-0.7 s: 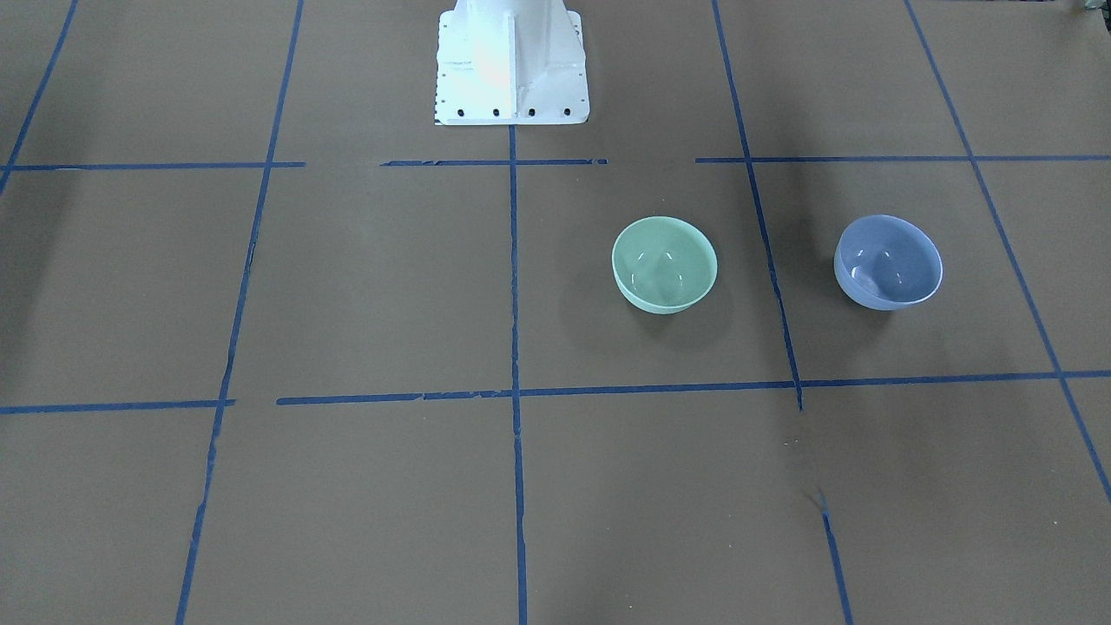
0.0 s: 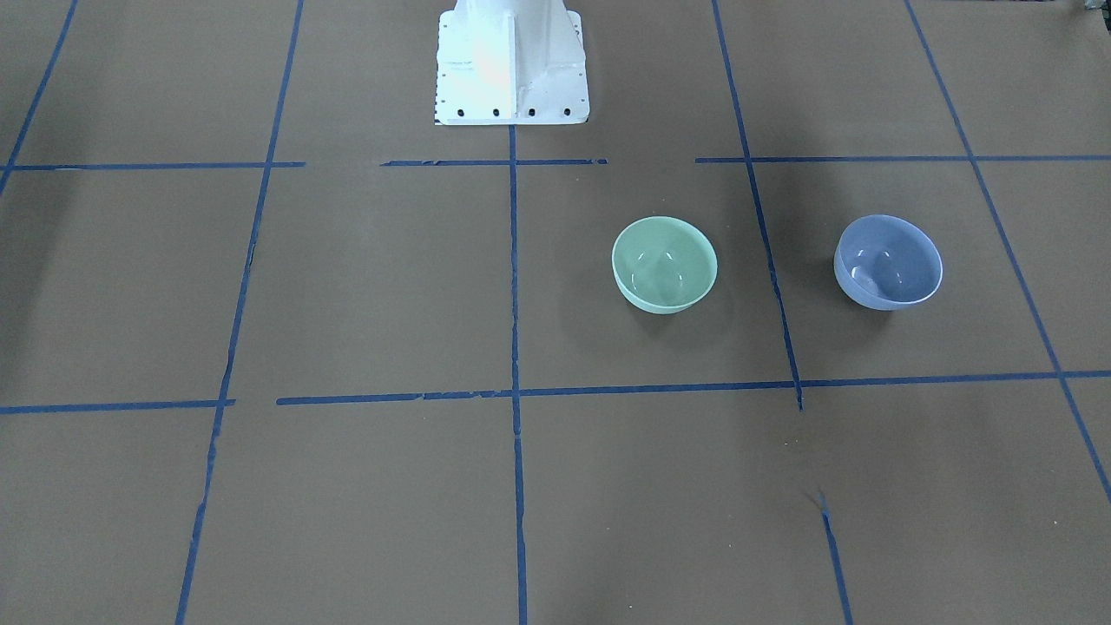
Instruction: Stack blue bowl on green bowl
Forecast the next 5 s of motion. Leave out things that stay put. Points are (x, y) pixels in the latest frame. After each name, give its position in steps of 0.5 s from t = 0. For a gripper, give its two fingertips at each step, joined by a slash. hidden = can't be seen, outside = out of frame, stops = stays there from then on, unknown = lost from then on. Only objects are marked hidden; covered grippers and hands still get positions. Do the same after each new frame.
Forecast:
blue bowl: (887, 262) (887, 262) (887, 262) (886, 258) (883, 249) (881, 239) (893, 190) (862, 163) (808, 160) (705, 207) (685, 230)
robot's left gripper: outside (1109, 229)/(1042, 221) (993, 244)/(939, 236) (959, 254)/(908, 248) (939, 258)/(912, 255) (920, 246)/(918, 245) (936, 201)/(934, 201) (959, 152)/(956, 152) (835, 158)/(832, 157) (746, 209)/(743, 209) (728, 229)/(725, 229)

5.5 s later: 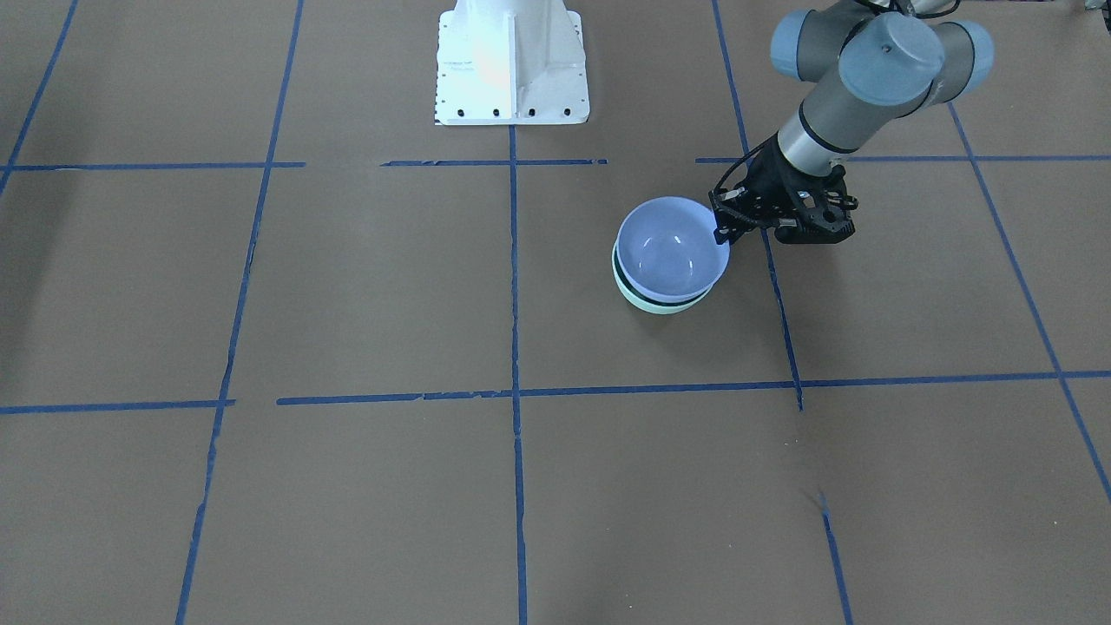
robot's left gripper: (723, 238)/(718, 238) (736, 239)/(702, 237) (771, 231)/(713, 224) (917, 258)/(845, 243) outside/(1039, 254) outside outside outside outside outside outside

